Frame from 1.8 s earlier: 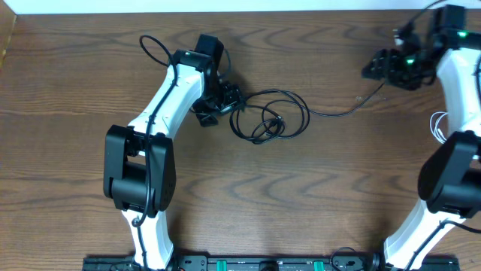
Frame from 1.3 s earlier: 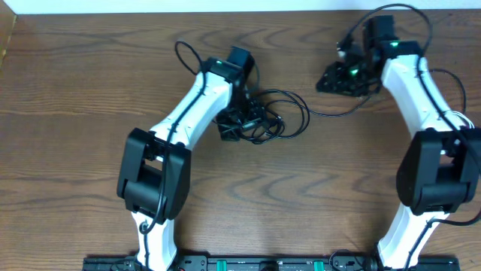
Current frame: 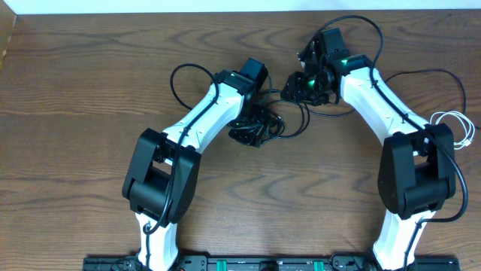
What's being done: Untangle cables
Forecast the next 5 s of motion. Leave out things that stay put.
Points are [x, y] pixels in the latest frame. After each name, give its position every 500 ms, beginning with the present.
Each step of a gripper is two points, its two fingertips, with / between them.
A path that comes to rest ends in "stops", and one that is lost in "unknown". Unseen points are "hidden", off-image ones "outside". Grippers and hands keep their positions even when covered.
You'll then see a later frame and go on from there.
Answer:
short black cable: [266, 120] [266, 120] [266, 120] [266, 120] [266, 120] [266, 120] [266, 120] [266, 120] [268, 119] [271, 119] [275, 111]
robot's left gripper: [260, 147]/[268, 136] [261, 146]/[267, 135] [261, 148]/[267, 137] [266, 147]/[269, 140] [266, 147]/[271, 135] [269, 145]/[272, 137] [266, 157]/[278, 126] [266, 149]/[270, 130] [269, 146]/[270, 135] [266, 139]/[266, 138] [257, 124]/[258, 123]
robot's right gripper: [282, 95]/[294, 97] [281, 97]/[294, 99] [277, 98]/[291, 100] [277, 98]/[291, 100] [277, 98]/[291, 101] [277, 99]/[291, 101] [277, 99]/[291, 101] [277, 99]/[291, 102] [277, 99]/[292, 102] [278, 101]/[292, 103] [282, 112]/[295, 116]

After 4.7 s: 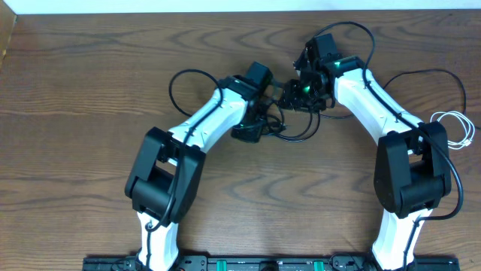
short black cable: [271, 118] [279, 111] [285, 111] [286, 111] [287, 110] [283, 110] [271, 113] [266, 120] stops
robot's left gripper: [259, 135]/[260, 134] [268, 116]/[269, 115] [266, 112]/[267, 112] [266, 110]/[267, 109] [268, 104]/[269, 103] [255, 90]/[255, 89] [239, 119]/[240, 118] [227, 127]/[241, 116] [228, 117]/[243, 106] [237, 122]/[252, 113] [239, 121]/[251, 114]
robot's right gripper: [280, 105]/[293, 107] [279, 111]/[295, 117] [279, 122]/[294, 132] [285, 117]/[294, 125] [287, 127]/[287, 127] [291, 125]/[291, 125] [285, 116]/[285, 116] [286, 119]/[286, 120] [281, 126]/[282, 126] [279, 123]/[279, 123] [278, 123]/[278, 123]

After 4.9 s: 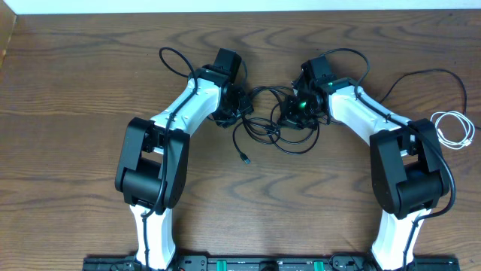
short black cable: [265, 123] [265, 122] [266, 122] [266, 118] [268, 110] [269, 110] [264, 116] [258, 121] [254, 122] stops
robot's left gripper: [237, 121]/[251, 113] [246, 123]/[256, 117] [250, 126]/[254, 123] [250, 123]/[251, 123] [251, 108]/[252, 107] [254, 106]/[255, 105] [234, 113]/[235, 112] [202, 128]/[203, 128] [177, 133]/[186, 131] [182, 131]/[194, 126] [194, 129]/[205, 123]
robot's right gripper: [278, 123]/[278, 123] [278, 123]/[278, 123] [278, 124]/[278, 124] [277, 125]/[277, 125] [277, 128]/[277, 128] [280, 127]/[280, 127] [285, 127]/[285, 127] [271, 126]/[280, 127] [286, 112]/[299, 112] [310, 111]/[325, 111] [309, 107]/[323, 110]

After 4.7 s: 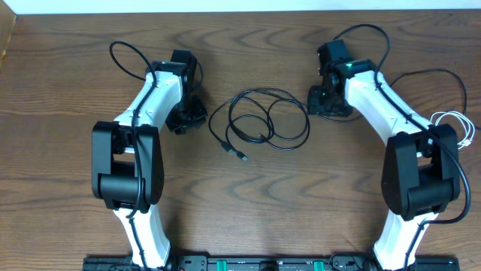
robot's left gripper: [186, 132]/[198, 126] [201, 130]/[215, 124] [237, 137]/[256, 138] [272, 127]/[303, 139] [283, 121]/[312, 134] [286, 122]/[311, 133] [285, 125]/[307, 135] [289, 130]/[306, 140] [292, 136]/[308, 145] [300, 140]/[301, 141] [275, 77]/[276, 78]
robot's right gripper: [310, 109]/[330, 111] [310, 108]/[325, 111] [336, 105]/[354, 111] [350, 111]/[369, 120] [352, 111]/[371, 125] [360, 117]/[361, 118] [359, 116]/[359, 116] [357, 116]/[357, 116] [357, 116]/[357, 116] [354, 112]/[354, 112] [348, 93]/[348, 93]

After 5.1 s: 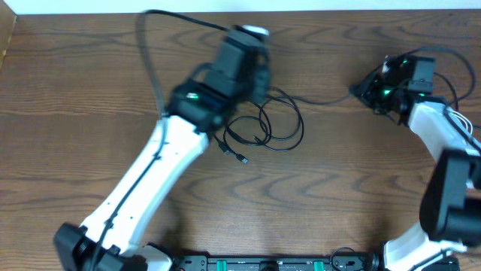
long black cable: [331, 106] [334, 86] [339, 82] [340, 82] [337, 86] [338, 84] [334, 85] [330, 86] [326, 86] stops
short black cable: [255, 123] [265, 123] [275, 122] [281, 121] [283, 121] [284, 121] [283, 123] [280, 124] [275, 125] [268, 123] [265, 121]
robot's left gripper: [256, 69]/[258, 69] [225, 86]/[226, 86] [238, 102]/[240, 102] [249, 91]/[250, 91] [260, 57]/[273, 52] [280, 90]/[293, 84] [262, 120]/[273, 116] [219, 147]/[231, 144] [205, 151]/[225, 145] [211, 120]/[231, 103] [223, 81]/[239, 58]
robot's right gripper: [352, 86]/[352, 86] [400, 26]/[400, 26] [440, 4]/[440, 4] outside [395, 16]/[395, 16] [390, 20]/[390, 20] stops

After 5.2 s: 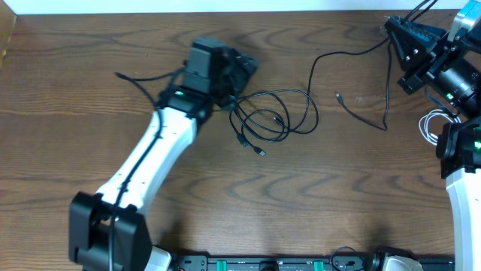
long black cable: [323, 85] [325, 84] [327, 83] [329, 81] [331, 80] [320, 97] [311, 108] [306, 107] stops
short black cable: [265, 121] [265, 121] [262, 109] [259, 97] [256, 84] [236, 93] [217, 101] [207, 104] stops
robot's left gripper: [242, 89]/[260, 62] [259, 105]/[279, 75] [263, 105]/[273, 86] [286, 72]/[287, 71] [260, 57]/[261, 56] [220, 92]/[221, 91] [150, 92]/[150, 91] [144, 94]/[144, 93] [158, 95]/[159, 94] [162, 95]/[162, 94] [164, 98]/[165, 97]
robot's right gripper: [386, 23]/[386, 23] [386, 24]/[386, 24] [383, 27]/[383, 27] [377, 37]/[377, 37] [404, 54]/[404, 54] [436, 90]/[436, 90] [479, 99]/[479, 99] [445, 93]/[458, 103] [421, 113]/[448, 137] [389, 72]/[422, 82] [284, 71]/[310, 59]

